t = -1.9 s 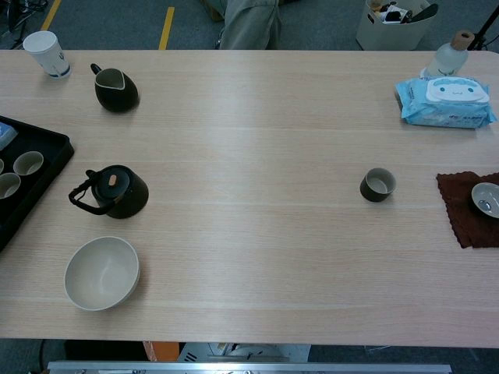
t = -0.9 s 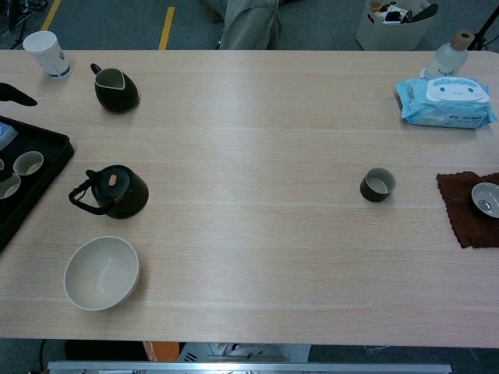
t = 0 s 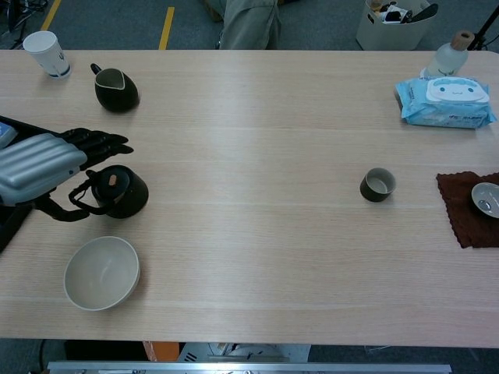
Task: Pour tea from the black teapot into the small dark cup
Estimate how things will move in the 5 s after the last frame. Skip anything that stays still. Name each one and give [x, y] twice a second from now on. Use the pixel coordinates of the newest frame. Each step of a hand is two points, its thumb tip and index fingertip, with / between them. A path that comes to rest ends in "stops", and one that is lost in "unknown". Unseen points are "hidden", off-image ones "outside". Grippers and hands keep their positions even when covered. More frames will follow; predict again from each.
black teapot: [114, 192] [116, 190] [125, 177] [134, 169] [137, 166] [137, 166] [132, 159] [126, 155] stops
left robot hand: [89, 213]/[133, 150] [86, 210]/[128, 153] [91, 188]/[133, 134] [88, 175]/[127, 120] [100, 184]/[138, 123] [126, 184]/[166, 128] [107, 172]/[139, 116] [63, 150]/[100, 102] [50, 159]/[73, 121] [55, 162]/[74, 125] [70, 163]/[89, 127]

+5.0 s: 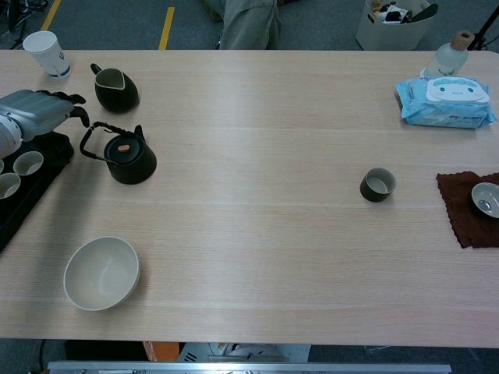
black teapot: [125, 155] [140, 164] [149, 170] [150, 171] [152, 171] [157, 170] stops
left robot hand: [69, 162]/[87, 126] [90, 169]/[111, 133] [102, 166]/[133, 122] [105, 168]/[138, 123] [112, 163]/[146, 120] [119, 162]/[152, 117] [132, 162]/[163, 115] [134, 162]/[162, 116] [136, 168]/[162, 122] [143, 165]/[156, 121] [133, 165]/[150, 117]

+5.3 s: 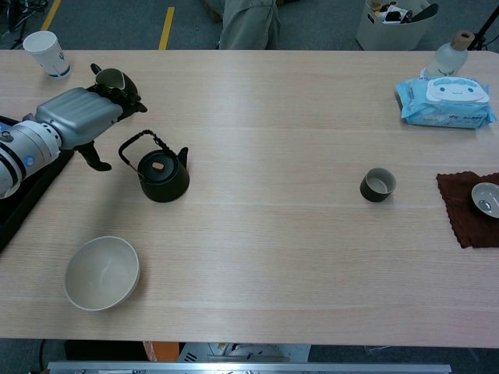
black teapot: [159, 170] [164, 168] [179, 168] [186, 168] [186, 168] [187, 168] [185, 166] [177, 159] [163, 148] stops
left robot hand: [111, 168]/[147, 111] [129, 160]/[165, 105] [148, 153]/[187, 99] [153, 168]/[196, 112] [167, 183]/[209, 125] [189, 187]/[231, 130] [197, 185]/[235, 127] [183, 178]/[215, 119] [157, 171]/[186, 109] [161, 167]/[198, 113] [161, 163]/[191, 120]

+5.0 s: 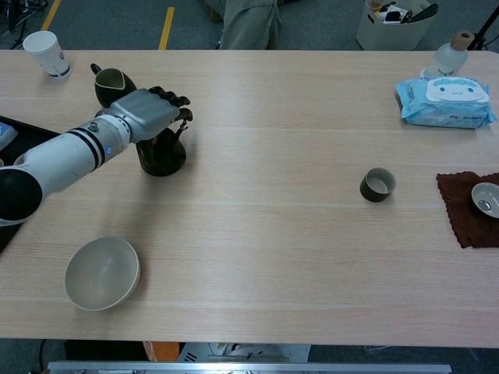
black teapot: [161, 146] [151, 145] [142, 147] [136, 152] [136, 153] [136, 153] [134, 156] [129, 160] [129, 160] [128, 164] [129, 167]
left robot hand: [161, 163]/[191, 120] [148, 160]/[173, 119] [124, 159]/[148, 120] [109, 177]/[133, 133] [110, 184]/[131, 140] [114, 190]/[128, 148] [110, 200]/[123, 160] [102, 209]/[115, 171] [108, 217]/[111, 185] [114, 213]/[116, 192] [126, 196]/[122, 178]

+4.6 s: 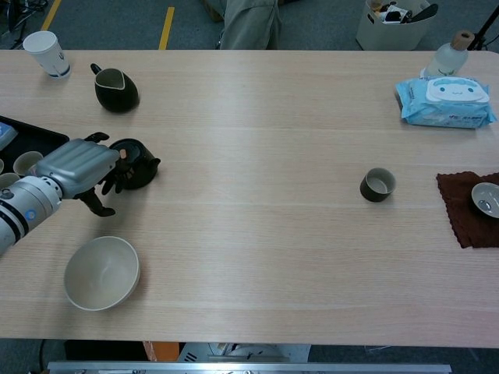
black teapot: [128, 165] [129, 168] [128, 166] [119, 155] [107, 140] [99, 134] [94, 128] [95, 127] [89, 126] [93, 130] [96, 135]
left robot hand: [115, 212]/[118, 192] [129, 192]/[123, 175] [140, 163]/[122, 157] [139, 134]/[114, 138] [128, 123]/[101, 119] [117, 109]/[90, 110] [105, 97]/[84, 103] [102, 97]/[84, 103] [102, 101]/[84, 105] [106, 107]/[88, 110] [109, 113]/[91, 113]
right robot hand: outside outside outside outside outside outside outside outside outside [497, 156]/[493, 108] [458, 178]/[435, 131]

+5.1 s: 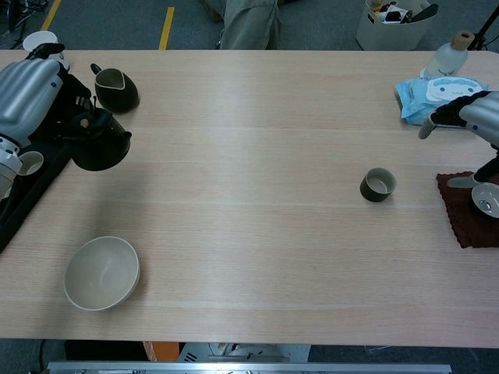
black teapot: [96, 136] [92, 137] [90, 138] [83, 137] [78, 135] [71, 134] [66, 133] [64, 135] [64, 137] [66, 138] [75, 136]
small dark cup: [378, 185] [378, 185] [378, 185] [378, 185] [350, 176] [292, 174] [235, 180] [217, 185] stops
left robot hand: [110, 114]/[91, 114] [105, 115]/[86, 116] [104, 118]/[85, 118] [98, 118]/[80, 118] [93, 117]/[74, 116] [87, 115]/[68, 114] [82, 115]/[63, 113] [81, 116]/[62, 114] [81, 118]/[62, 116] [83, 121]/[65, 118] [93, 121]/[76, 118]
right robot hand: [448, 183]/[421, 137] [419, 193]/[394, 153] [402, 199]/[378, 164] [389, 198]/[369, 168] [360, 189]/[343, 160] [301, 186]/[286, 157] [243, 192]/[228, 163] [225, 197]/[209, 170] [226, 197]/[206, 169] [225, 191]/[190, 153] [262, 129]/[226, 79]

